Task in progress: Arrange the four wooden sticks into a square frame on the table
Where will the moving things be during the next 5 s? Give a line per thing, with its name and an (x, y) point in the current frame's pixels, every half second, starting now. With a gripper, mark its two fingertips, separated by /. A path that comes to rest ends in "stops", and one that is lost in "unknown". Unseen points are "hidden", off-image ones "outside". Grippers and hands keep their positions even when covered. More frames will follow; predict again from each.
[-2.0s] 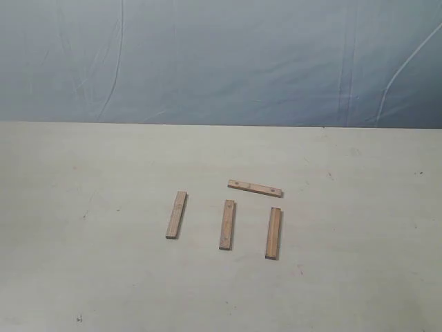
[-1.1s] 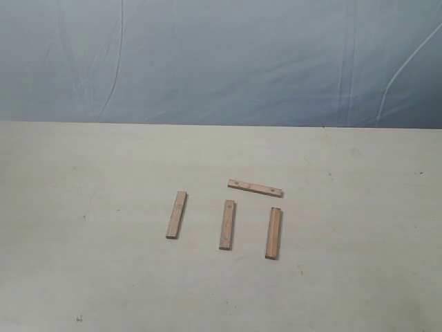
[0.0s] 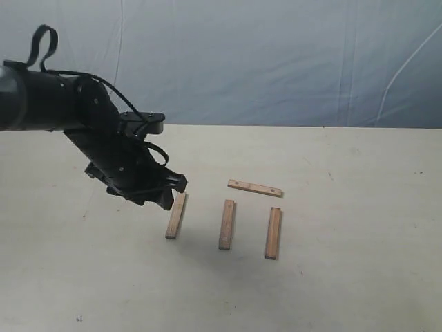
plain light wooden stick: (177, 215) (177, 215) (177, 215) (178, 188) (201, 225) (204, 228) (200, 210) (188, 217) (191, 221) stops
wooden stick with two dots: (227, 225) (227, 225) (227, 225) (227, 225) (227, 225) (227, 225) (217, 194) (175, 201) (175, 205) stops
robot's left gripper: (145, 202)/(172, 207) (164, 203)/(191, 208) (167, 215)/(186, 220) (176, 186)/(183, 195) (204, 221)/(199, 233) (204, 223)/(203, 235) (198, 210)/(202, 221) (182, 218)/(195, 219) (185, 220)/(204, 221) (155, 178)/(155, 178) (36, 153)/(36, 153)

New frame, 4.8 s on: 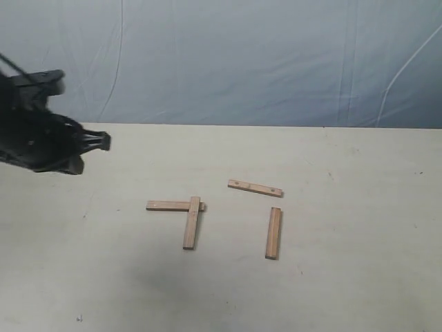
plain light wooden stick: (192, 223) (192, 223) (192, 223) (192, 223) (192, 223) (192, 223) (192, 223) (192, 223) (192, 223) (194, 219) (205, 201)
wooden stick with two dots: (175, 206) (175, 206) (175, 206) (175, 206) (175, 206) (175, 206) (175, 206) (175, 206) (175, 206) (177, 202) (186, 184)
plain darker wooden stick: (274, 233) (274, 233) (274, 233) (274, 233) (274, 233) (274, 233) (274, 233) (273, 230) (209, 223) (160, 215) (167, 198)
robot's left gripper: (79, 167)/(79, 167) outside outside outside outside outside stops
robot's right gripper: outside outside outside outside (372, 163)/(372, 163) (265, 226)/(292, 227) (257, 227)/(284, 229) (264, 228)/(277, 229) (176, 199)/(190, 200) (150, 218)/(164, 218) (148, 221)/(161, 221)

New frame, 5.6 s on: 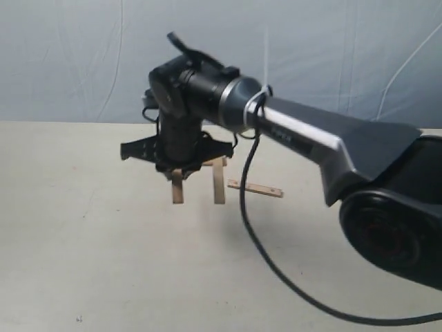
plain light wooden stick: (218, 178) (280, 156) (278, 174) (247, 190) (215, 205) (223, 224) (227, 236) stops
wooden stick with two dots: (198, 161) (262, 140) (263, 156) (229, 173) (194, 189) (203, 207) (209, 219) stops
plain darker wooden stick: (177, 178) (242, 150) (245, 164) (209, 184) (172, 204) (180, 222) (184, 233) stops
wooden stick with two dots: (255, 188) (255, 188) (256, 186) (223, 204) (191, 223) (199, 243) (204, 255) stops
robot's right gripper: (173, 172)/(187, 172) (235, 150)/(247, 152) (239, 163)/(250, 166) (233, 147)/(245, 149) (165, 199)/(179, 199) (170, 229)/(196, 230) (259, 184)/(259, 184) (424, 213)/(424, 213) outside outside outside

